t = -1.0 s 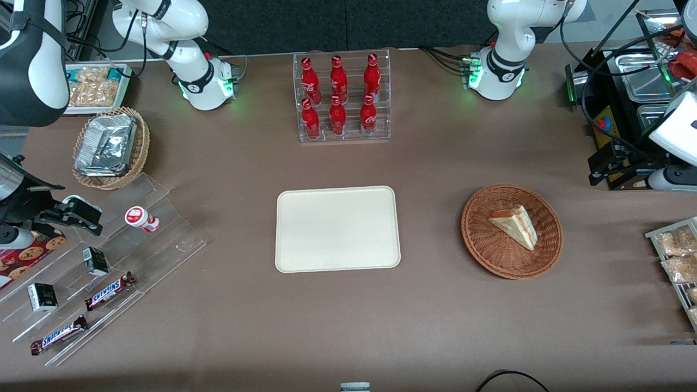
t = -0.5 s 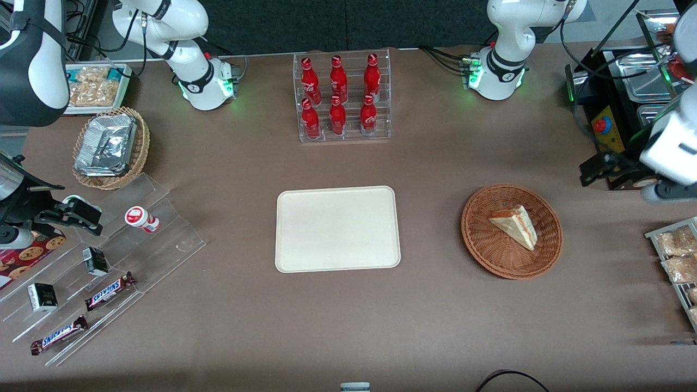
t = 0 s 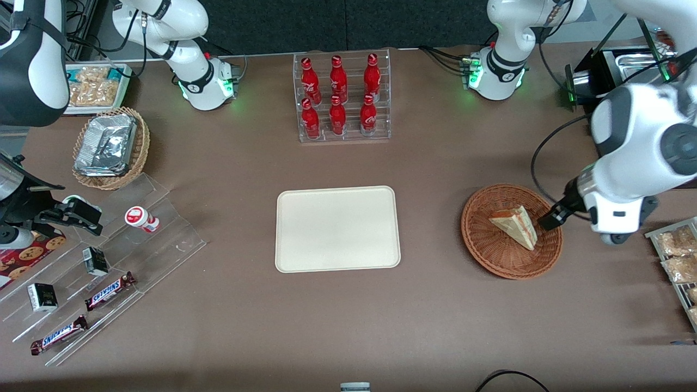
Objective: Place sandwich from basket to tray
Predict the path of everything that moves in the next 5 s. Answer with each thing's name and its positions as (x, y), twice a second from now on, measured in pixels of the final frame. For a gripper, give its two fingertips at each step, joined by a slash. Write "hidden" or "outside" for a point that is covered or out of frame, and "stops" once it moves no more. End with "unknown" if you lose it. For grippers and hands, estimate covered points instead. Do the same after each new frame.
triangular sandwich: (515, 225) (515, 225) (515, 225) (514, 227) (479, 222) (398, 214) (346, 217) (341, 224) stops
gripper: (543, 221)/(567, 196) (519, 232)/(537, 209) (508, 235)/(522, 215) (512, 230)/(517, 224) (479, 219)/(485, 216) (396, 205)/(401, 204) (343, 209)/(348, 209) (340, 220)/(346, 220) (335, 223)/(355, 220) (367, 225)/(400, 219) (450, 218)/(483, 215)

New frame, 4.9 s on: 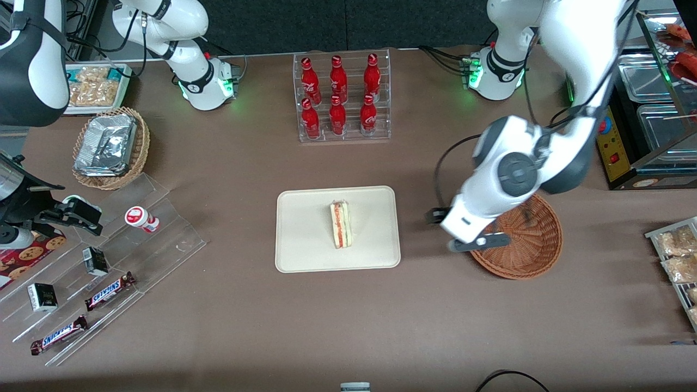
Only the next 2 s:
gripper: (433, 223)/(466, 219) (507, 200)/(542, 199) (569, 149)/(614, 146) (589, 137)/(638, 134) (574, 142)/(622, 141)

